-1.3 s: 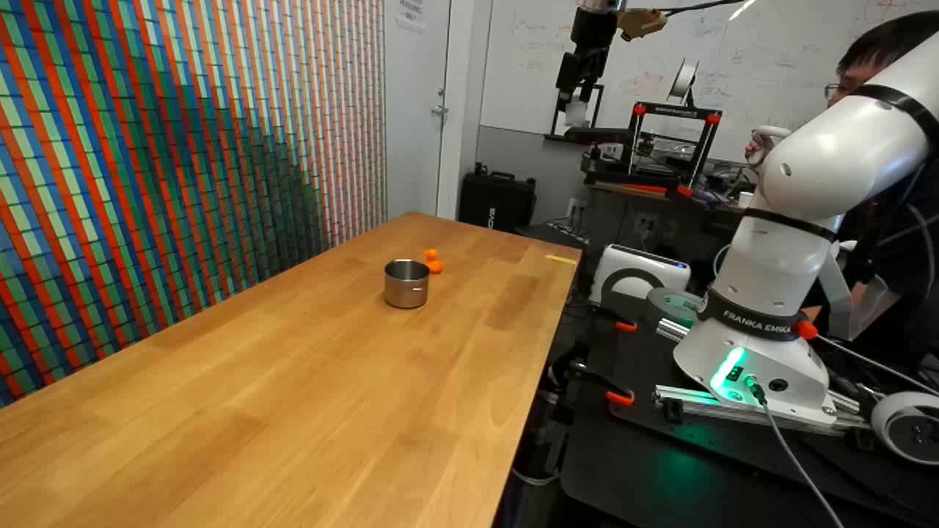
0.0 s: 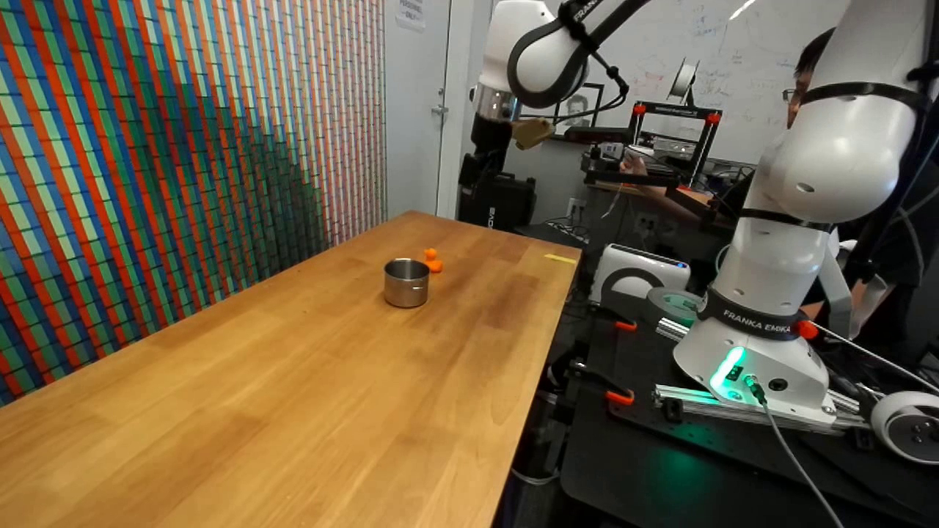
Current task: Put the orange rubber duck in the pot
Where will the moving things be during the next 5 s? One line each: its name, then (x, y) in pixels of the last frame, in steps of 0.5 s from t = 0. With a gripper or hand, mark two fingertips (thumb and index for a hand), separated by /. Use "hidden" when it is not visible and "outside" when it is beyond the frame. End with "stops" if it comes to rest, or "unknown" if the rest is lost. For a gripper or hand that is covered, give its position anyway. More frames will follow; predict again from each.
orange rubber duck: (433, 263) (433, 263) (433, 263) (432, 264) (427, 265) (404, 253) (398, 226) hidden hidden hidden hidden
operator's hand: (632, 157)/(622, 163) (610, 182)/(601, 188) (600, 183)/(591, 191) (593, 191)/(583, 198) (604, 170)/(594, 177) (630, 146)/(618, 153) (635, 156)/(622, 162) (635, 154)/(623, 161) (635, 144)/(623, 152) (636, 135)/(625, 144) (653, 133)/(640, 141)
gripper: (485, 192)/(467, 204) (459, 222)/(440, 235) (447, 248)/(427, 261) (440, 267)/(427, 277) (435, 271)/(426, 278) (407, 263)/(398, 269) (400, 230)/(391, 232) (416, 252)/(408, 253) (430, 274)/(416, 280) (420, 248)/(405, 257) (426, 193)/(412, 201)

